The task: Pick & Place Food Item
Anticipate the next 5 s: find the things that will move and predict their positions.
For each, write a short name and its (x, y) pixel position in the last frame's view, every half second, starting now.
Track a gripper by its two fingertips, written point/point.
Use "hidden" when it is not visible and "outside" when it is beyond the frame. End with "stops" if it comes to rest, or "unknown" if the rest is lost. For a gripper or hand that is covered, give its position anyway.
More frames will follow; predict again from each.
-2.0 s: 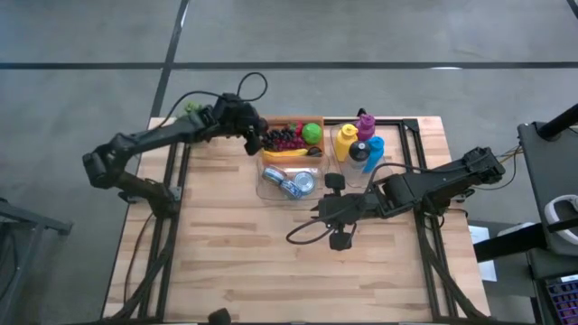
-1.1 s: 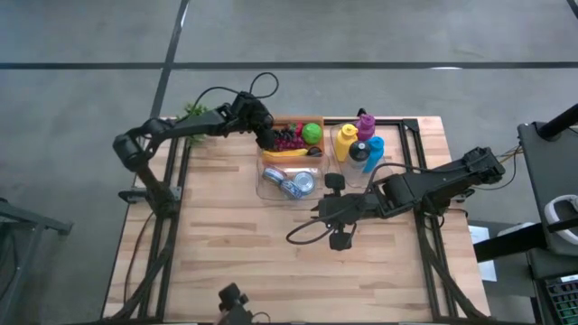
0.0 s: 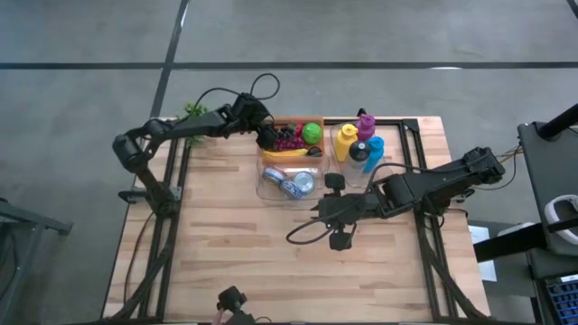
robot's left gripper: (262, 116)/(272, 130) (258, 120)/(260, 123) (247, 149)/(247, 149) (233, 165)/(233, 165) (223, 173)/(223, 173) (214, 176)/(214, 177) (214, 177)/(214, 177) (220, 181)/(220, 181) (226, 184)/(226, 184) stops
robot's right gripper: (312, 217)/(312, 212) (312, 217)/(312, 212) (312, 218)/(311, 211) (311, 217)/(311, 212) (311, 218)/(311, 212) (311, 217)/(311, 212) (314, 214)/(314, 213) (328, 212)/(328, 212) (353, 210)/(353, 210) (374, 200)/(374, 200) (391, 191)/(391, 191)

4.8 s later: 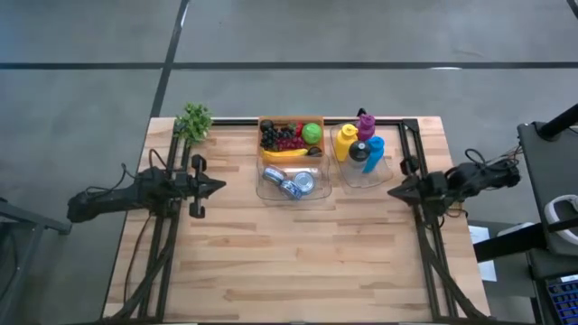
robot's right gripper: (386, 194)/(386, 194) (390, 192)/(390, 192) (372, 205)/(372, 205) stops

